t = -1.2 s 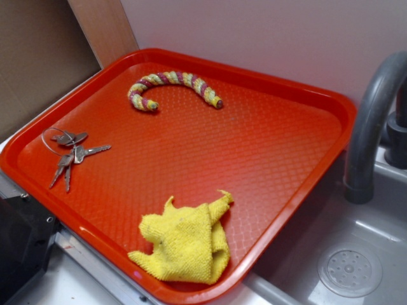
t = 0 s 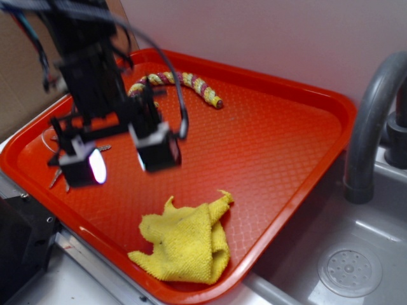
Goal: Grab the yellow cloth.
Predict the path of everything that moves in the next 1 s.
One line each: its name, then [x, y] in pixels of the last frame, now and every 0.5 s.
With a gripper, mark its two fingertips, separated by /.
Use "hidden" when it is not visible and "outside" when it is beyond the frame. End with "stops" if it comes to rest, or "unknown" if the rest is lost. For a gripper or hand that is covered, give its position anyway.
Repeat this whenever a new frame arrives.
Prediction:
yellow cloth: [185, 241] [188, 245] [191, 250]
black robot gripper: [93, 177]/[155, 163] [114, 218]/[171, 216] [144, 240]/[187, 244]

